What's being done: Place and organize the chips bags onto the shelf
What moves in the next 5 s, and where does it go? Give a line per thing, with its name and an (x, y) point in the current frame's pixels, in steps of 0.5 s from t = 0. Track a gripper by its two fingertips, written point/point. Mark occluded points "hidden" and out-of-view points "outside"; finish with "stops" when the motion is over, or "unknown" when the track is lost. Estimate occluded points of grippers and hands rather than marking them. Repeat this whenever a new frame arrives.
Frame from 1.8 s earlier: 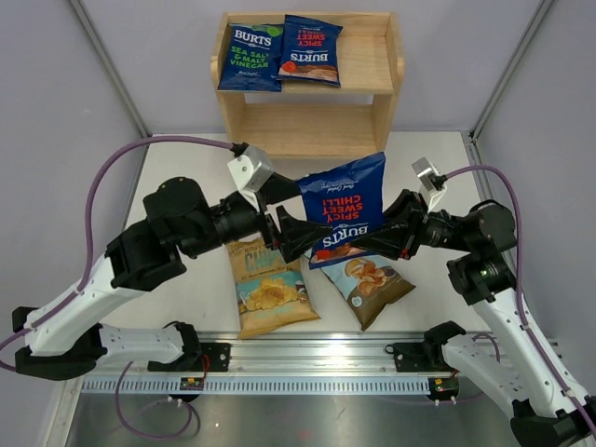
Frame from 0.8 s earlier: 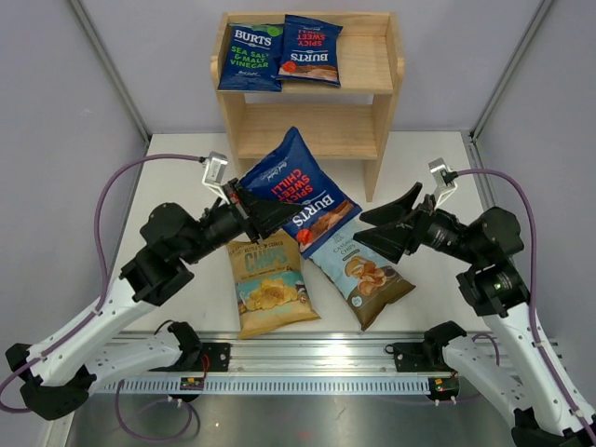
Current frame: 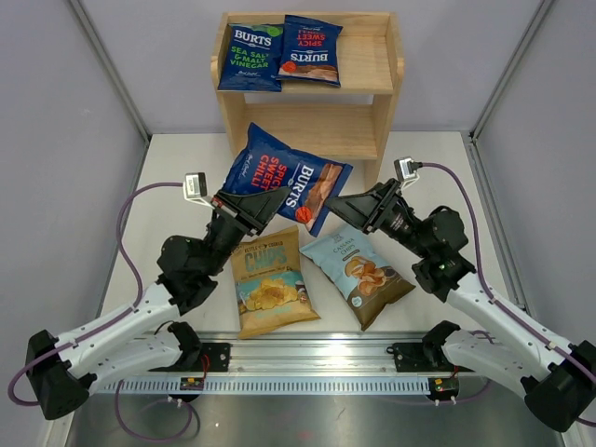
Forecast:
dark blue Burts sweet chilli bag: (286, 180) (292, 184) (299, 187) (327, 144) (342, 80) (350, 50) (354, 42) (359, 43) (360, 44) (360, 47) (361, 53)
robot's left gripper: (287, 186)/(287, 186) (295, 191)/(295, 191) (295, 197)/(295, 194) (232, 209)/(251, 201) (203, 227)/(240, 232) (189, 242)/(226, 249) (195, 247)/(231, 255) stops
robot's right gripper: (327, 199)/(324, 200) (319, 198)/(317, 197) (317, 200)/(318, 200) (341, 163)/(342, 166) (347, 84)/(347, 90) (351, 55)/(351, 62) (355, 54)/(354, 61) (359, 55)/(359, 63) (361, 51)/(361, 65) (362, 49)/(365, 74) (364, 50)/(368, 83)

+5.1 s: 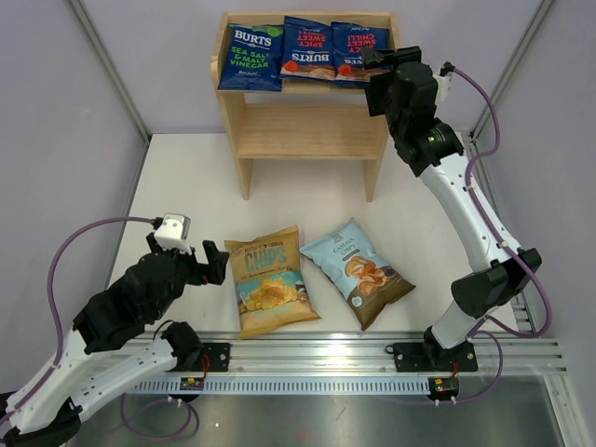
robot's right gripper: (364, 51)/(368, 83) (363, 72)/(364, 84) (364, 74)/(364, 82) (363, 60)/(363, 76) (366, 60)/(368, 84) (365, 64)/(368, 87) (363, 83)/(365, 94) (365, 84)/(365, 92) (364, 74)/(365, 82) (366, 63)/(368, 83) (368, 61)/(371, 88)

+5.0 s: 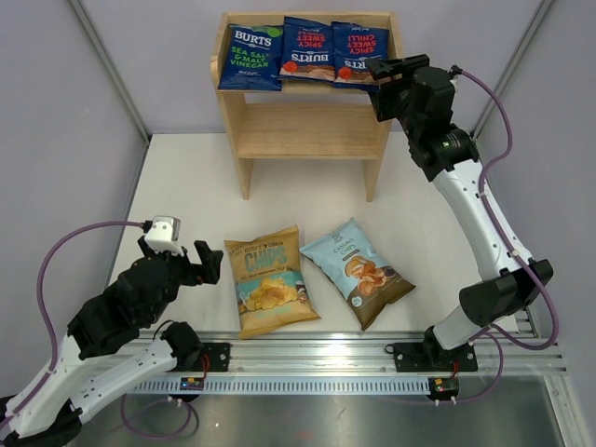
yellow kettle chips bag: (270, 281) (270, 281) (270, 281) (270, 281) (270, 281) (270, 281) (269, 279) (267, 275) (265, 271) (261, 254) (257, 235)
robot's left gripper: (184, 248)/(221, 251) (184, 248)/(221, 251) (187, 248)/(223, 251) (207, 260)/(240, 255) (218, 269)/(244, 259) (231, 286)/(254, 274) (244, 287)/(260, 277) (249, 276)/(254, 272) (249, 272)/(251, 270) (241, 252)/(242, 250) (238, 235)/(238, 233)
robot's right gripper: (368, 62)/(371, 89) (364, 76)/(369, 103) (354, 77)/(365, 109) (371, 145)/(390, 161) (358, 236)/(371, 229) (359, 277)/(361, 259) (355, 278)/(356, 264) (349, 275)/(354, 269) (334, 272)/(342, 274) (306, 286)/(317, 287) (282, 283)/(294, 281)

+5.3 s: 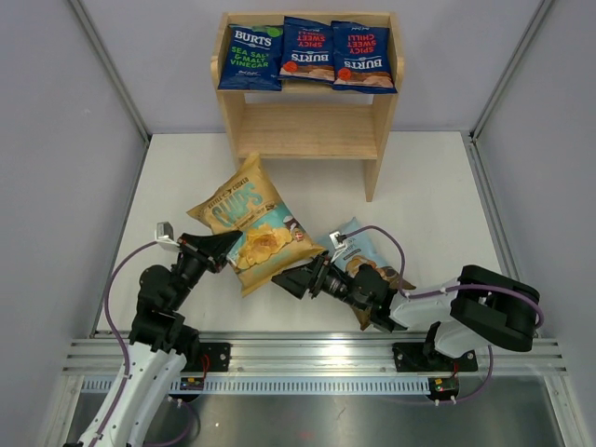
yellow kettle chips bag: (255, 224) (256, 223) (260, 221) (273, 217) (285, 185) (297, 148) (295, 123) (274, 115) stops
robot's left gripper: (239, 232)/(239, 231) (241, 232)/(240, 231) (251, 232)/(250, 231) (249, 243)/(252, 228) (218, 244)/(241, 234) (162, 240)/(197, 239) (149, 255)/(185, 249) (147, 255)/(182, 250) (146, 255)/(181, 250) (142, 257)/(177, 251) (141, 257)/(176, 250)
robot's right gripper: (273, 276)/(283, 271) (271, 263)/(281, 255) (270, 252)/(282, 245) (279, 244)/(286, 242) (313, 208)/(319, 211) (314, 162)/(320, 168) (290, 135)/(296, 143) (272, 128)/(278, 137) (266, 129)/(273, 138) (260, 133)/(273, 150) (269, 143)/(285, 163)

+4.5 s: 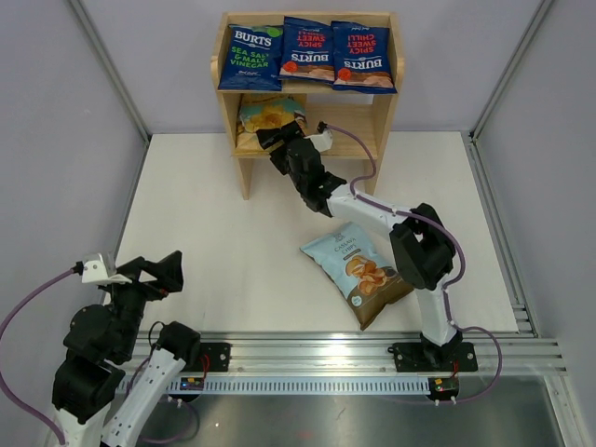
light blue and brown cassava chips bag: (359, 272) (359, 272) (359, 272) (359, 272) (359, 272) (359, 272) (362, 270) (358, 269) (336, 270) (315, 265) (308, 246)
robot's left gripper: (142, 257)/(177, 251) (141, 257)/(176, 250) (159, 251)/(192, 246) (244, 275)/(263, 264) (270, 272)/(284, 259) (307, 256)/(317, 244) (328, 260)/(338, 248) (336, 254)/(338, 251) (309, 258)/(311, 255) (289, 256)/(290, 253) (282, 240)/(282, 238)
robot's right gripper: (260, 133)/(273, 150) (269, 143)/(285, 163) (287, 157)/(305, 177) (324, 187)/(347, 199) (366, 235)/(391, 239) (369, 259)/(393, 260) (370, 261)/(392, 262) (370, 261)/(391, 262) (367, 262)/(389, 270) (351, 275)/(365, 285) (339, 279)/(348, 287)

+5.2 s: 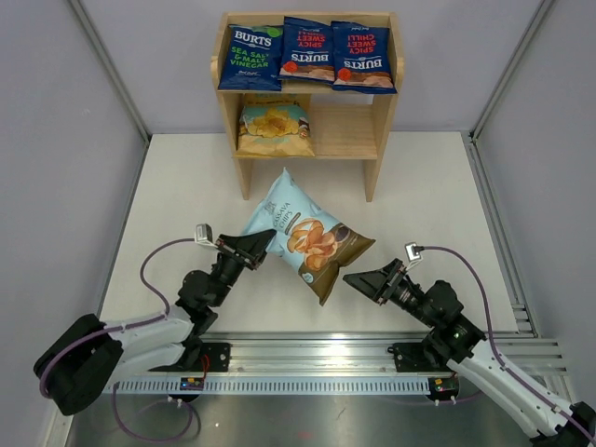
light blue and brown cassava chips bag: (306, 235) (309, 235) (315, 236) (321, 231) (323, 226) (327, 209) (332, 172) (340, 142) (347, 119) (347, 110) (347, 108)
robot's left gripper: (274, 230)/(273, 229) (278, 230)/(277, 228) (283, 230)/(282, 228) (291, 224)/(290, 222) (292, 236)/(292, 225) (258, 246)/(270, 233) (234, 246)/(256, 238) (214, 243)/(244, 250) (187, 255)/(215, 269) stops
robot's right gripper: (344, 277)/(348, 280) (335, 276)/(340, 273) (336, 268)/(338, 261) (334, 253)/(337, 246) (335, 250)/(337, 246) (337, 230)/(340, 227) (341, 186)/(344, 187) (345, 158)/(348, 162) (345, 129)/(349, 135) (343, 119)/(347, 126) (343, 119)/(347, 126)

